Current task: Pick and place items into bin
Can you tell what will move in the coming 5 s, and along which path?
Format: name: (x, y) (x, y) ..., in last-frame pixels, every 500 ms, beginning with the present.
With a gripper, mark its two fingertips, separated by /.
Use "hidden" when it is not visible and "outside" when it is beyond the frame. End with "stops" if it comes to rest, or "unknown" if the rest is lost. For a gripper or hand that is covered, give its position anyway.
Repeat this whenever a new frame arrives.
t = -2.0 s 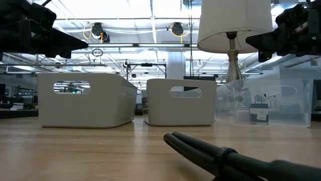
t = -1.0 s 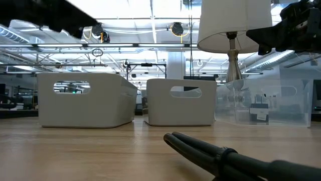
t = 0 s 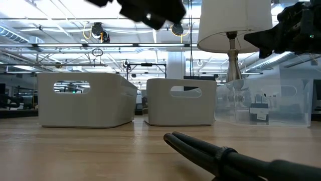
bundled black cable: (251, 164) (251, 164) (252, 166) (252, 167) (237, 144) (210, 103) (184, 62) (185, 74) hidden hidden hidden
robot's left gripper: (181, 4)/outside (200, 76)/(169, 82) (204, 108)/(178, 124) (201, 145)/(167, 168) (186, 160)/(180, 163) (187, 6)/(186, 6) (170, 54)/(169, 54) (170, 76)/(169, 76) (169, 93)/(166, 95) (174, 65)/(166, 72) (133, 48)/(132, 48)
robot's right gripper: (246, 38)/(246, 38) (245, 43)/(245, 43) (245, 43)/(245, 43) (245, 44)/(245, 44) (245, 45)/(245, 45) (245, 46)/(245, 46) stops

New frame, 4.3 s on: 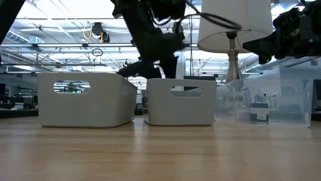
white plastic bin: (87, 100) (87, 100) (87, 100) (89, 100) (93, 101) (94, 101) (94, 101) (90, 101) stops
robot's left gripper: (175, 86)/(166, 92) (146, 50)/(144, 51) (124, 37)/(124, 37) (112, 97)/(112, 97) (108, 101)/(107, 101) (102, 61)/(102, 61) (82, 85)/(81, 86) (65, 95)/(65, 95) (74, 63)/(74, 63) (166, 28)/(166, 28) (182, 70)/(182, 70)

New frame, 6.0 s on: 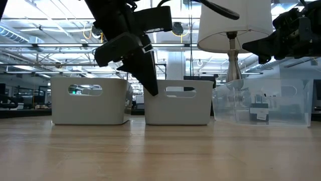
robot's left gripper: (158, 92)/(158, 92) (157, 92)/(157, 92) (188, 42)/(188, 42) outside (93, 35)/(93, 35) (95, 41)/(95, 41) (87, 45)/(87, 45) (76, 46)/(76, 46) stops

